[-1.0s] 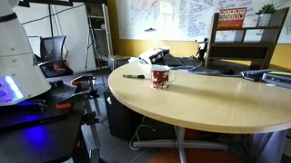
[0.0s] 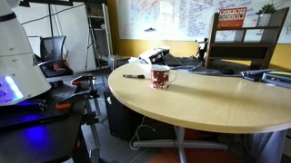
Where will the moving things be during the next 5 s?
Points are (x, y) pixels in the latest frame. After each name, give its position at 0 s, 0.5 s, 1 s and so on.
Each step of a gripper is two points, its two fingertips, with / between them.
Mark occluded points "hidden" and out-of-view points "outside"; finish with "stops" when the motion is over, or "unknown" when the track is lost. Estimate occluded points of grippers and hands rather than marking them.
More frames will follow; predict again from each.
black marker: (134, 77) (134, 77) (134, 77) (134, 77) (134, 77) (134, 77) (134, 76) (135, 73) (141, 65) (146, 58) (152, 55)
gripper: outside (121, 28)/(124, 27) (133, 53)/(136, 49) (136, 63)/(138, 58) (137, 70)/(140, 65) (133, 80)/(136, 75) (137, 78)/(138, 76) (138, 75)/(139, 74) (144, 66)/(146, 65) (148, 59)/(149, 57) (153, 55)/(155, 54)

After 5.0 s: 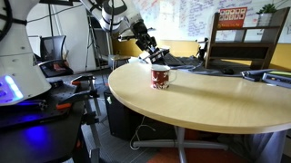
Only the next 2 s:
black marker: (152, 55) (156, 56) (158, 61) (160, 67) (161, 73)
gripper: (153, 55)/(155, 54) (156, 53)/(159, 52) (160, 50)/(164, 49) (167, 56)/(171, 56) (166, 64)/(174, 64)

